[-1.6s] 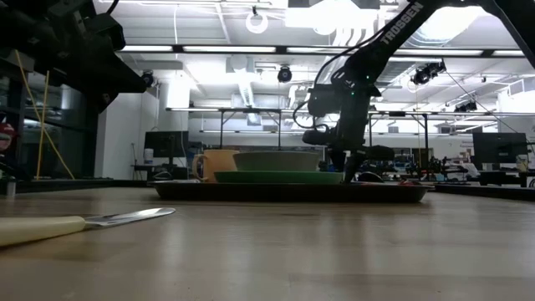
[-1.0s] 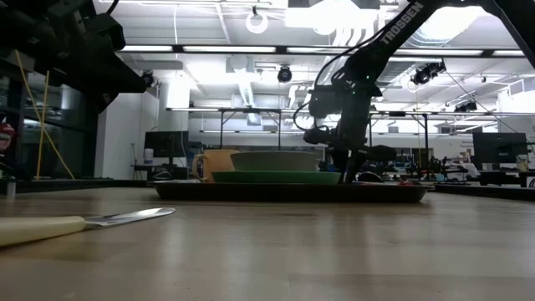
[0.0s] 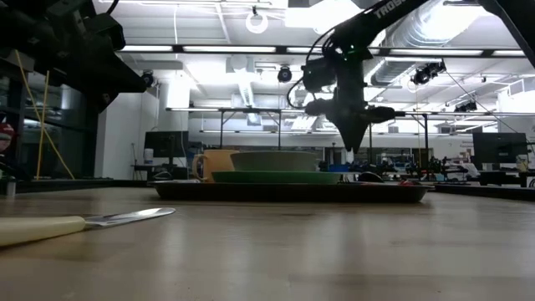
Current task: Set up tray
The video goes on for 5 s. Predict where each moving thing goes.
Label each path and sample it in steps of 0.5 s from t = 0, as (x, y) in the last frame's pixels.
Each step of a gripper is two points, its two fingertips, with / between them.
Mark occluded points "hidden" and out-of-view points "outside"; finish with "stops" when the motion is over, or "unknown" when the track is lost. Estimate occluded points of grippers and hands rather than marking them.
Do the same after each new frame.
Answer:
robot's left gripper: (145, 90)/(144, 84) (143, 88)/(141, 81) (139, 85)/(136, 77) (139, 85)/(136, 77) (138, 85)/(137, 77) (143, 77)/(141, 69) (143, 79)/(142, 71) (142, 97)/(142, 89) (148, 98)/(148, 90) (161, 70)/(160, 61) (160, 44)/(158, 34)
robot's right gripper: (350, 152)/(353, 152) (362, 144)/(365, 144) (364, 134)/(367, 134) (365, 85)/(368, 85) (375, 42)/(377, 43) (386, 8)/(387, 8) (407, 1)/(408, 2) outside (441, 32)/(441, 32) (441, 55)/(441, 56) (435, 71)/(435, 72)

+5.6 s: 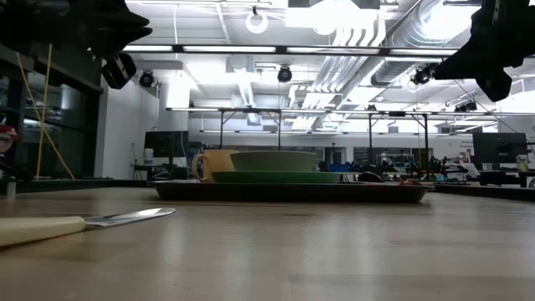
robot's left gripper: (152, 32)/(148, 22) (150, 30)/(145, 19) (144, 41)/(140, 29) (139, 51)/(136, 40) (138, 57)/(134, 47) (133, 68)/(129, 58) (106, 82)/(103, 69) (82, 74)/(80, 58) (53, 78)/(56, 60) (30, 64)/(33, 44) (14, 59)/(18, 41)
robot's right gripper: (434, 73)/(434, 75) (429, 61)/(429, 63) (431, 68)/(431, 70) (433, 71)/(433, 72) (425, 60)/(424, 62) (425, 76)/(424, 78) (424, 76)/(423, 79) (427, 75)/(425, 79) (433, 73)/(431, 77) stops

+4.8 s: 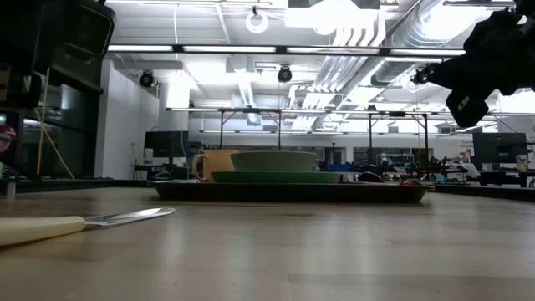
robot's left gripper: (18, 61)/(21, 41) (20, 36)/(26, 18) outside outside outside outside/(4, 89) (5, 107)/(18, 92) (37, 109)/(65, 74) (42, 92)/(89, 40) (56, 88)/(100, 46) (64, 137)/(107, 114)
robot's right gripper: (434, 73)/(432, 77) (437, 72)/(434, 76) (444, 70)/(441, 74) (446, 70)/(442, 74) stops

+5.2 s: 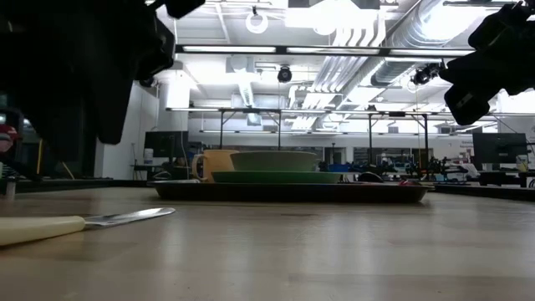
robot's left gripper: (69, 153)/(114, 131) (53, 168)/(105, 146) (33, 208)/(93, 189) (14, 228)/(75, 213) (33, 236)/(90, 222) (29, 239)/(82, 227) (33, 242)/(87, 233) (50, 238)/(108, 231) (36, 265)/(97, 261) (37, 265)/(79, 264) (43, 265)/(65, 265)

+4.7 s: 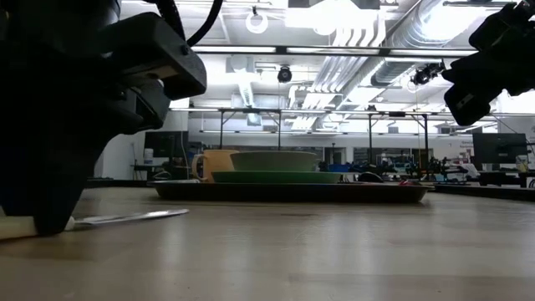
cream-handled knife: (65, 223) (74, 222) (83, 221) (92, 220) (116, 155) (139, 91) (209, 73) (290, 68) (334, 61) (351, 58) (378, 82)
robot's left gripper: (41, 265)/(69, 265) (44, 265)/(65, 265) (67, 243)/(87, 244) (119, 214)/(138, 213) (136, 175)/(154, 173) (173, 118)/(189, 114) (254, 79)/(267, 73) (301, 82)/(313, 76) (328, 75)/(338, 68) (342, 70)/(352, 62) (367, 90)/(375, 82)
robot's right gripper: (453, 70)/(449, 74) (453, 70)/(449, 74) (453, 70)/(449, 74) (453, 70)/(450, 74) (454, 70)/(450, 74) (454, 70)/(450, 74) (453, 70)/(449, 74) (451, 70)/(448, 74) (447, 59)/(444, 63) (442, 48)/(439, 52) (434, 55)/(431, 59)

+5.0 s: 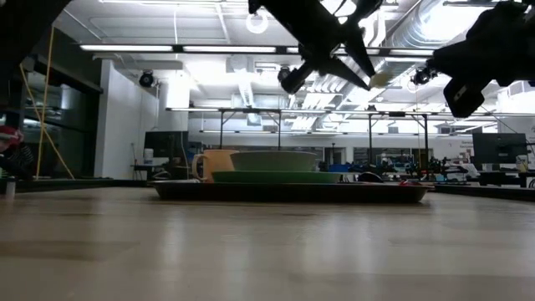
cream-handled knife: (378, 82) (377, 85) (377, 87) (377, 89) (376, 90) (371, 94) (368, 94) (364, 95) stops
robot's left gripper: (367, 90)/(375, 82) (367, 93)/(375, 85) (366, 94)/(374, 86) (365, 94)/(374, 87) (365, 95)/(373, 87) (360, 99)/(369, 91) (359, 100)/(368, 92) (356, 102)/(365, 95) stops
robot's right gripper: (434, 55)/(431, 59) (416, 76)/(415, 79) (416, 73)/(415, 82) (406, 71)/(406, 91) (380, 87)/(383, 105) (358, 93)/(362, 109) (356, 101)/(361, 115) (356, 97)/(359, 111) (357, 106)/(361, 119) (361, 108)/(365, 121) (359, 102)/(363, 116)

